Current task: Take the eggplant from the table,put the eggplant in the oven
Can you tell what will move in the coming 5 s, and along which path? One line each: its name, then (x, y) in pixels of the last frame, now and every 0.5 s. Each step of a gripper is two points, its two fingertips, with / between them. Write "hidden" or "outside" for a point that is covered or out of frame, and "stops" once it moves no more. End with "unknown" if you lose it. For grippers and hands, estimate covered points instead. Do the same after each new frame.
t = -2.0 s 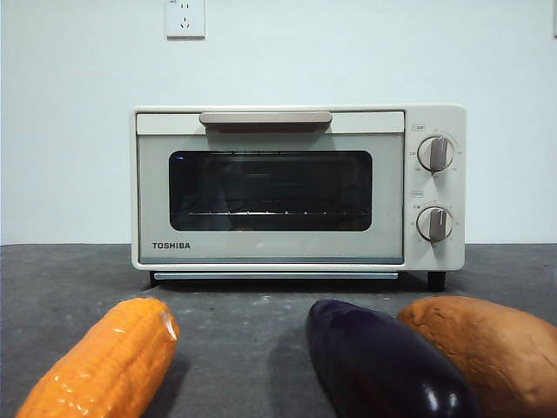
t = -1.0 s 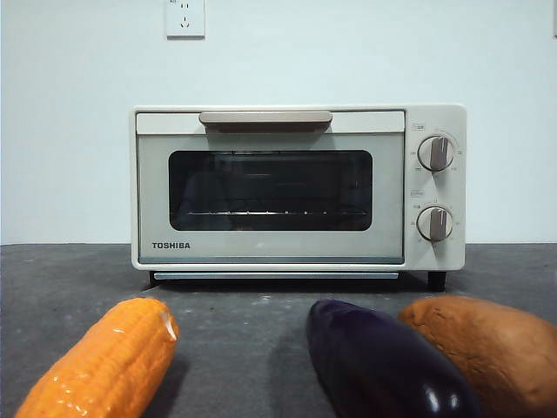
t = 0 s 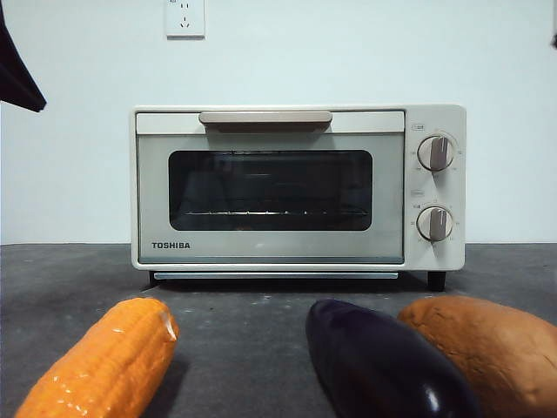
purple eggplant: (389, 365) (389, 365) (391, 365) (407, 287) (407, 120) hidden hidden hidden hidden (437, 72) (329, 164)
brown potato: (493, 354) (493, 354) (493, 354) (520, 345) (533, 342) (528, 345) stops
toaster oven door: (271, 187) (271, 187) (271, 187) (271, 187) (271, 187) (270, 187) (269, 187) (264, 255) (263, 277) stops
left gripper: (40, 110)/(44, 104) (60, 110)/(64, 104) (62, 111)/(67, 105) (63, 111)/(68, 105) (122, 71)/(127, 65) (208, 61)/(213, 57) (248, 105)/(254, 101) (254, 94)/(263, 91) (208, 72)/(215, 70) (71, 106)/(75, 103) (1, 141)/(3, 137)
right gripper: outside (429, 129)/(506, 183) (324, 285)/(415, 289) (294, 280)/(369, 267) (285, 139)/(352, 124) outside outside outside outside outside (285, 178)/(292, 163)

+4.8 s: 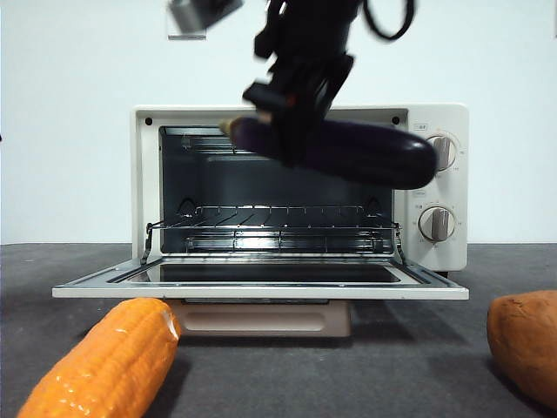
purple eggplant: (339, 152) (316, 179) (299, 197) (293, 199) (292, 199) (292, 199) (292, 199) (293, 198) (294, 196) stops
toaster oven door: (263, 279) (263, 279) (263, 279) (263, 279) (263, 279) (263, 279) (263, 279) (265, 275) (266, 269) (269, 230) (272, 194)
left gripper: (0, 140)/(1, 137) (2, 142)/(6, 137) (4, 144)/(9, 138) (6, 160)/(12, 155) (18, 218)/(27, 213) (36, 290)/(44, 284) (62, 323)/(71, 317) (80, 324)/(89, 317) (88, 317)/(96, 309) (107, 253)/(113, 246) (136, 126)/(141, 119)
right gripper: (291, 165)/(298, 150) (277, 193)/(285, 179) (263, 211)/(274, 196) (244, 187)/(259, 171) (242, 83)/(252, 74) outside outside outside outside outside outside

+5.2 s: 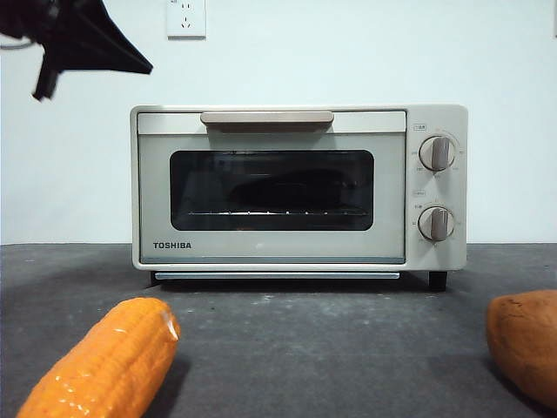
left gripper: (147, 73)/(151, 67) (84, 28)/(89, 23) (14, 148)/(20, 141) (12, 162)/(17, 154) (11, 155)/(17, 147) outside outside outside outside outside outside
right gripper: outside (481, 95)/(488, 99) (506, 112)/(511, 119) (514, 115)/(519, 123) (513, 113)/(518, 121) (513, 112)/(518, 120) (513, 112)/(518, 120) (513, 112)/(518, 120) (513, 112)/(518, 120) (513, 112)/(518, 120) outside

